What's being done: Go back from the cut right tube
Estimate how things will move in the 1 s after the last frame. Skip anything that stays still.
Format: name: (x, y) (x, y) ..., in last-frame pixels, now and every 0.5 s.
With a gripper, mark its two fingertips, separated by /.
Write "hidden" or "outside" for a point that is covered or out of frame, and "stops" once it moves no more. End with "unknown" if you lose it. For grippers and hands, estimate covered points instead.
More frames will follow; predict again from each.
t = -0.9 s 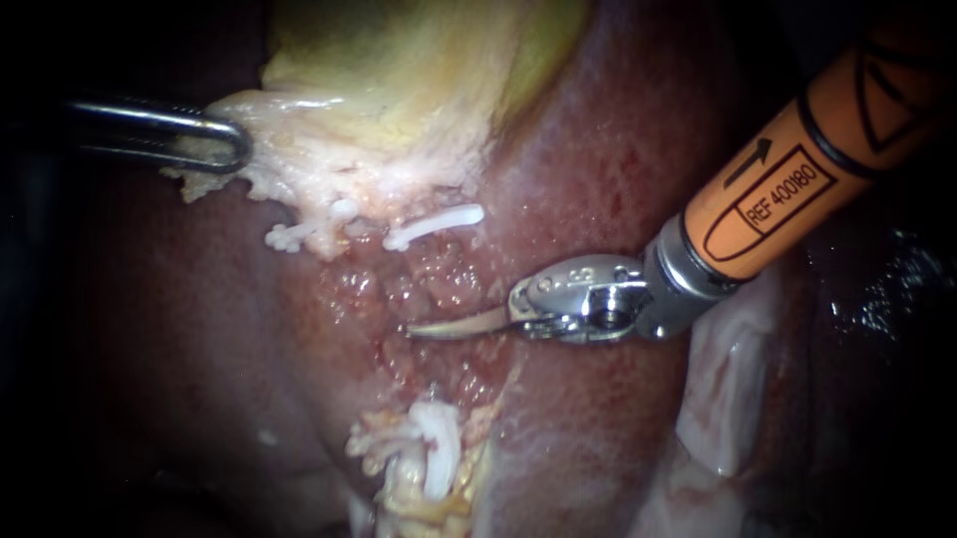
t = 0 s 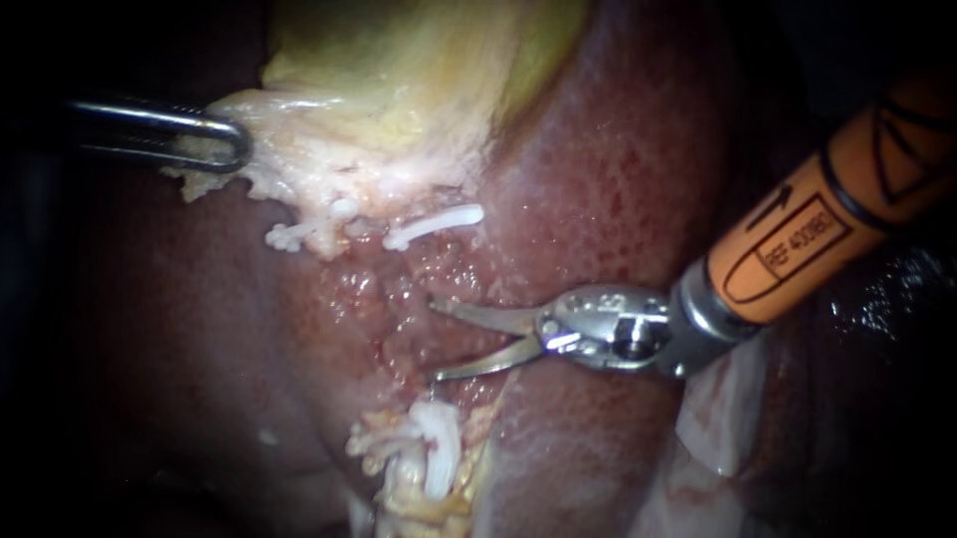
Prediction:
yellow-green gallbladder: (404, 99) (407, 99) (434, 102)
left grasping forceps: (248, 143)/(241, 155) (254, 143)/(247, 155) (311, 163)/(302, 176)
right surgical scissors: (429, 305)/(431, 377) (568, 271)/(568, 356) (591, 271)/(592, 356)

